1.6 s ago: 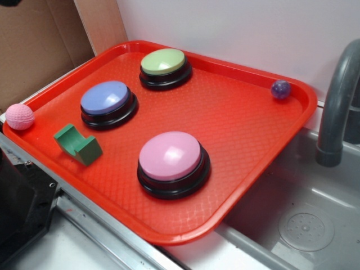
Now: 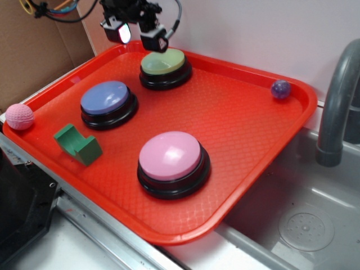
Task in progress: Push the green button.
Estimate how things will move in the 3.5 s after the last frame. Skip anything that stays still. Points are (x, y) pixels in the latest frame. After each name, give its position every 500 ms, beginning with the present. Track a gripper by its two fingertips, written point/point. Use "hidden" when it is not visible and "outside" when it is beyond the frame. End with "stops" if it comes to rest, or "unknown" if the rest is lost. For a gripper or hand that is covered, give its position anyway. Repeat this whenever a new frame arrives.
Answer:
robot's right gripper: (127, 45)/(157, 51) (137, 64)/(162, 73) (136, 63)/(161, 72) (140, 48)/(167, 56) (146, 60)/(173, 68) (121, 35)/(147, 42) (93, 25)/(123, 29) (80, 17)/(109, 19)

